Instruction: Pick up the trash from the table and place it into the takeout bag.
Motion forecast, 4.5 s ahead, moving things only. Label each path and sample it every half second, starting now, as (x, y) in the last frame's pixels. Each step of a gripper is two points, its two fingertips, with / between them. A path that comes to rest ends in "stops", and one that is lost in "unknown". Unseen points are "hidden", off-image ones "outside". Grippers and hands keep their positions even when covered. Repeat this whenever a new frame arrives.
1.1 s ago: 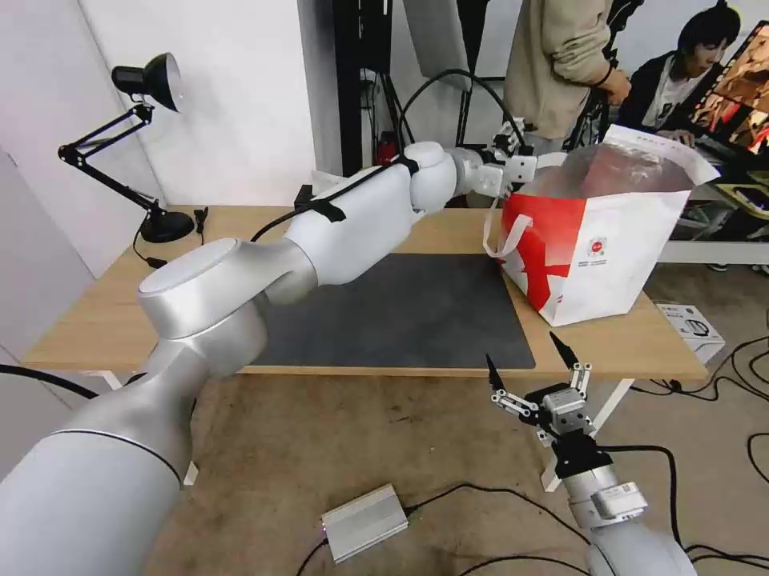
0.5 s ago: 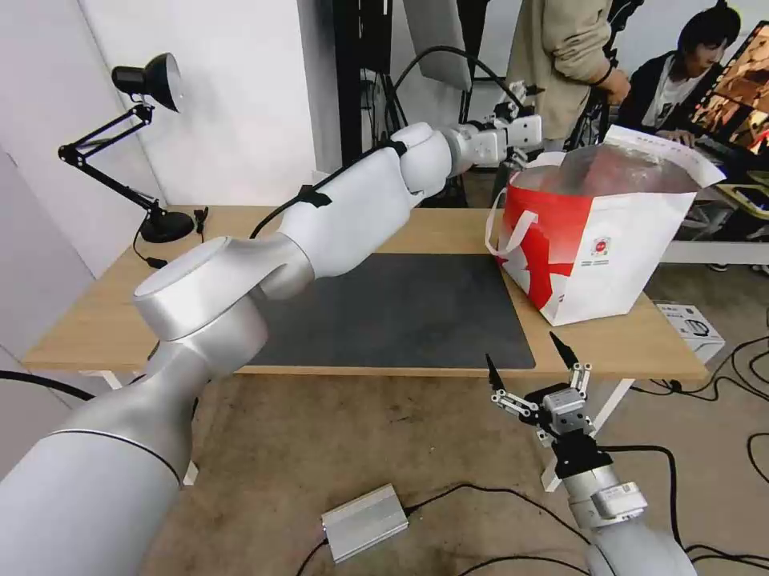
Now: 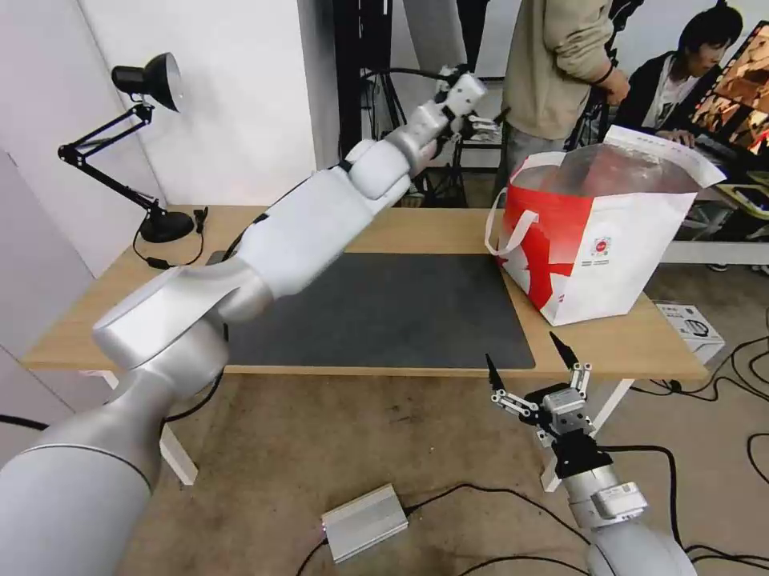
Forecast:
robot's left gripper: (468, 65)/(506, 109) (407, 72)/(454, 105) (363, 98)/(415, 126) (275, 137)/(333, 159) (178, 199)/(242, 216) (159, 260)/(227, 274) (184, 319)/(253, 333) (220, 347)/(285, 361) (230, 357)/(293, 371) (228, 355)/(292, 368)

